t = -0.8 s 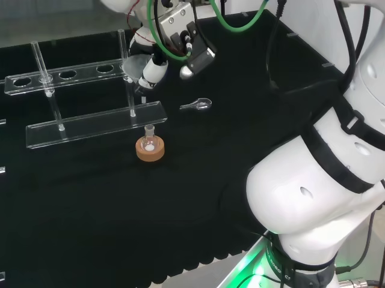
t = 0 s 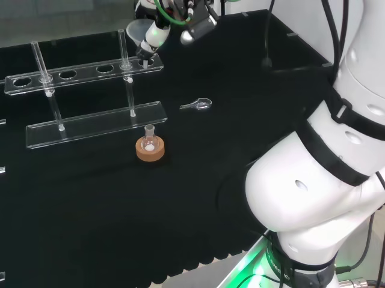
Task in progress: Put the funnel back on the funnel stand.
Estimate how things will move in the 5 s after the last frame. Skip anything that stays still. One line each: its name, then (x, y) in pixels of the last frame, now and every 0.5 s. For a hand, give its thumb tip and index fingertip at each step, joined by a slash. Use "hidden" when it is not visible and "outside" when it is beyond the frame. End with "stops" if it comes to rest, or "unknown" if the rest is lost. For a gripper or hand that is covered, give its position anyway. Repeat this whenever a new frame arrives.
translucent plastic funnel: (142, 36) (144, 34) (146, 32) (148, 31) (149, 31) (149, 29) (146, 23) (141, 27) (138, 31) (139, 39) (143, 43)
robot hand: (141, 55)/(138, 43) (143, 52)/(141, 40) (144, 48)/(144, 37) (145, 44)/(146, 34) (145, 45)/(147, 35) (145, 43)/(147, 33) (142, 38)/(144, 28) (136, 41)/(140, 31) (133, 45)/(137, 35) (134, 53)/(138, 43) (140, 59)/(141, 48)

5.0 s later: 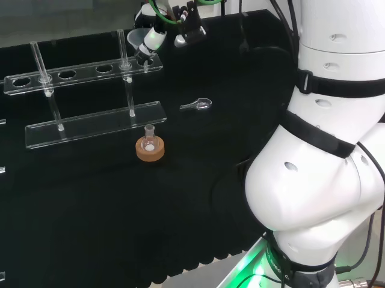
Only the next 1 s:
translucent plastic funnel: (143, 43) (144, 56) (145, 57)
robot hand: (140, 59)/(141, 48) (135, 55)/(130, 20) (139, 49)/(136, 12)

